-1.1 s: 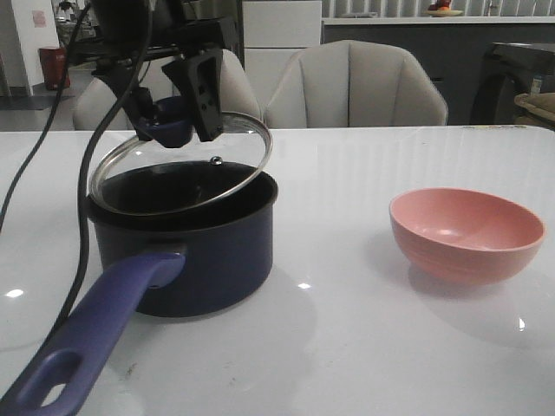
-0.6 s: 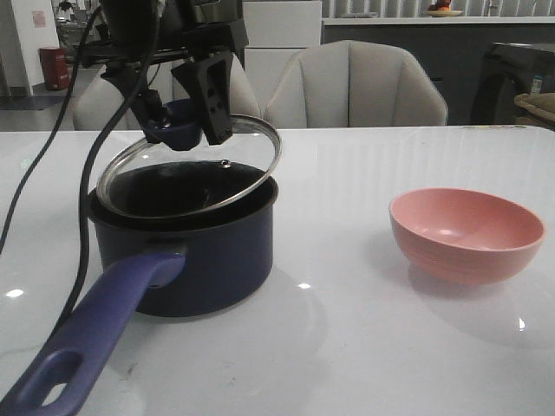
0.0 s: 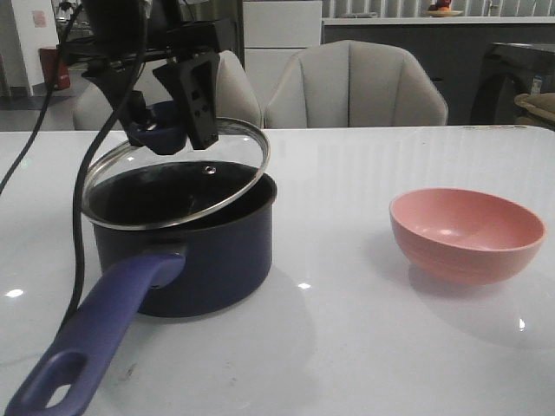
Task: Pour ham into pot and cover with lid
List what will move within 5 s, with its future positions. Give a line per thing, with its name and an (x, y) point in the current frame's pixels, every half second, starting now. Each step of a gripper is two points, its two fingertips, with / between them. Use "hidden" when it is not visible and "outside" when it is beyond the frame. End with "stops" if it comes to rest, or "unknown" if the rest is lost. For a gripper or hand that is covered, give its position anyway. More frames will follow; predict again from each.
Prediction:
glass lid with blue knob: (176, 170) (175, 170) (177, 175) (180, 181) (182, 186) stops
robot's left gripper: (175, 119)/(214, 116) (175, 119)/(213, 116) (169, 119)/(218, 116) (167, 107)/(219, 103) (45, 74)/(104, 76) outside outside stops

